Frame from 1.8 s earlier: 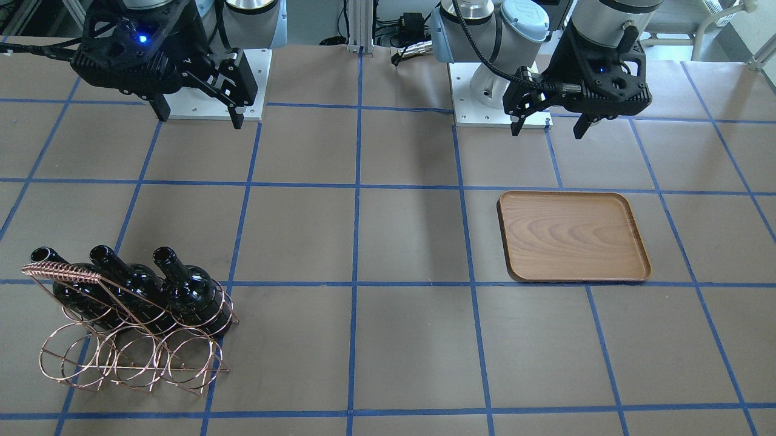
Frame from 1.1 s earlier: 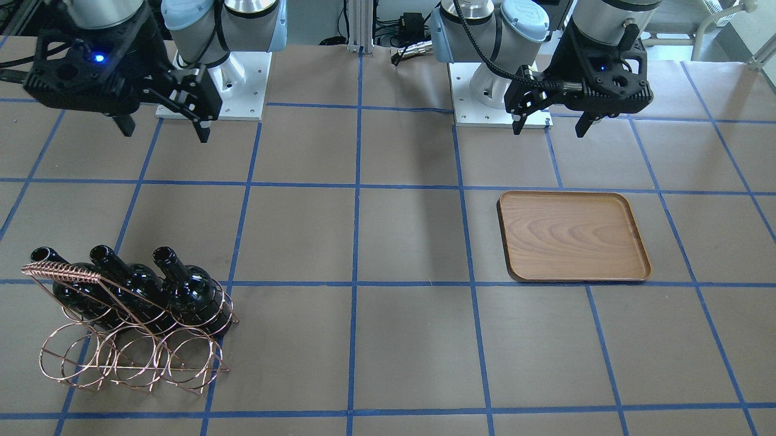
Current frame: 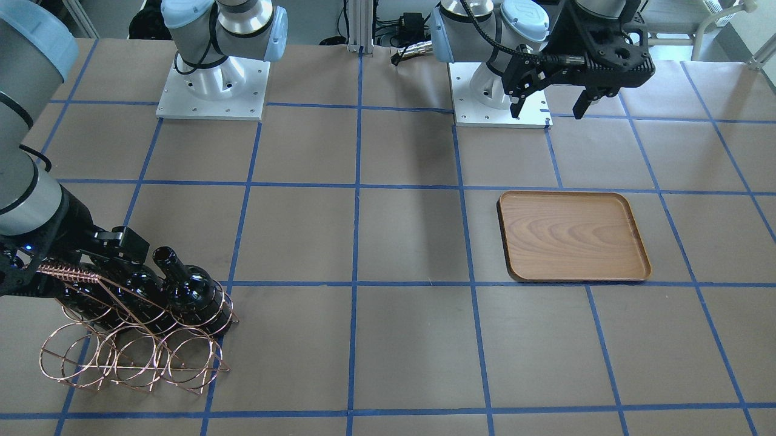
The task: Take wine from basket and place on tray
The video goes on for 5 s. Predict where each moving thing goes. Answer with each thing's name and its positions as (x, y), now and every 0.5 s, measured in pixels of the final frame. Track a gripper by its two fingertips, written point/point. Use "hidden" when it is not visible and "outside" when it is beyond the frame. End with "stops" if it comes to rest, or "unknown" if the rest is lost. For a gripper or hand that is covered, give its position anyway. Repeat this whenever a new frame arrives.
dark wine bottle: (137, 289) (137, 289) (126, 270) (114, 249) (165, 199) (283, 202) (374, 215) (411, 223) (441, 230) stops
robot's left gripper: (573, 117)/(515, 116) (569, 116)/(513, 116) (568, 119)/(511, 118) (568, 122)/(513, 121) (571, 120)/(515, 119) (587, 118)/(531, 118) (609, 114)/(554, 117) (625, 113)/(570, 117) (634, 115)/(579, 118) (633, 116)/(578, 119) (614, 124)/(560, 125)
robot's right gripper: (138, 265)/(81, 261) (143, 268)/(94, 265) (126, 266)/(104, 265) (100, 216)/(75, 215) (148, 154)/(124, 152) (285, 164)/(266, 160) (410, 186)/(393, 180) (452, 191)/(436, 182) (459, 191)/(436, 180) (455, 193)/(409, 172) (355, 174)/(297, 159)

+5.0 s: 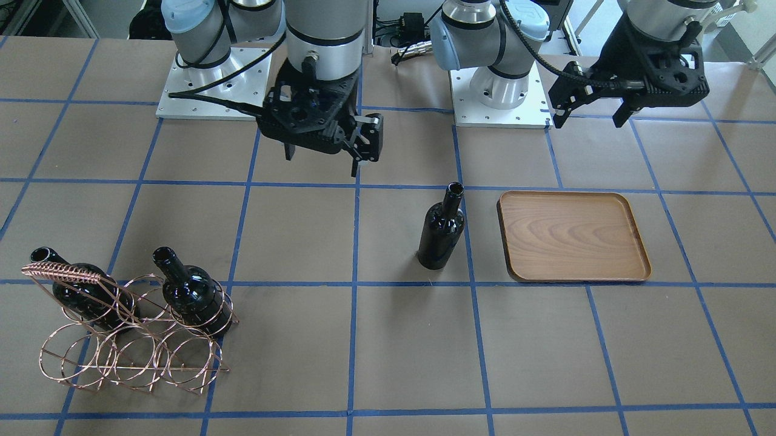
robot's left gripper: (612, 124)/(557, 125) (545, 139)/(489, 134) (494, 167)/(440, 158) (480, 196)/(430, 187) (471, 206)/(432, 199) (467, 208)/(436, 202) (465, 215)/(435, 210) (458, 213)/(443, 210) (452, 210)/(450, 210) (471, 212)/(436, 205) (475, 207)/(426, 197)
robot's right gripper: (351, 173)/(292, 158) (253, 152)/(182, 146) (231, 133)/(162, 132) (232, 132)/(164, 131) (231, 123)/(162, 122) (232, 121)/(164, 120) (225, 129)/(154, 128) stops

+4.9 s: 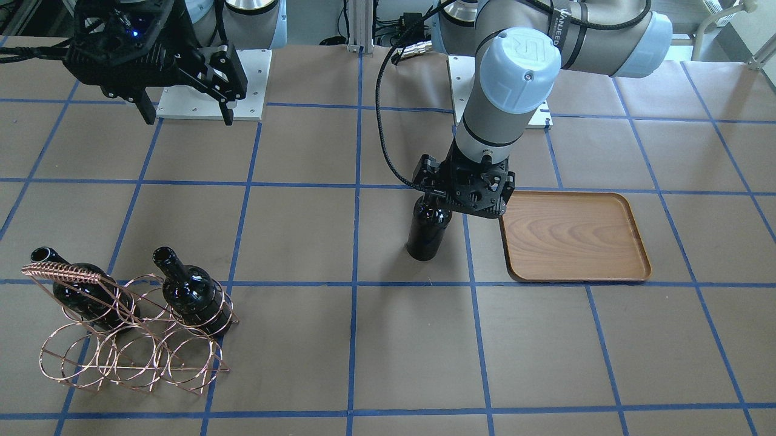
dark wine bottle: (430, 223) (430, 223) (430, 223) (430, 223) (433, 222) (458, 215) (529, 210) (583, 207) (595, 208) stops
robot's left gripper: (476, 209)/(427, 199) (467, 202)/(420, 192) (457, 201)/(424, 194) (454, 198)/(426, 192) (448, 197)/(431, 194) (477, 187)/(458, 184) (568, 182)/(548, 177) (617, 179)/(599, 174) (635, 183)/(618, 178) (634, 187)/(617, 182) (648, 181)/(609, 170)

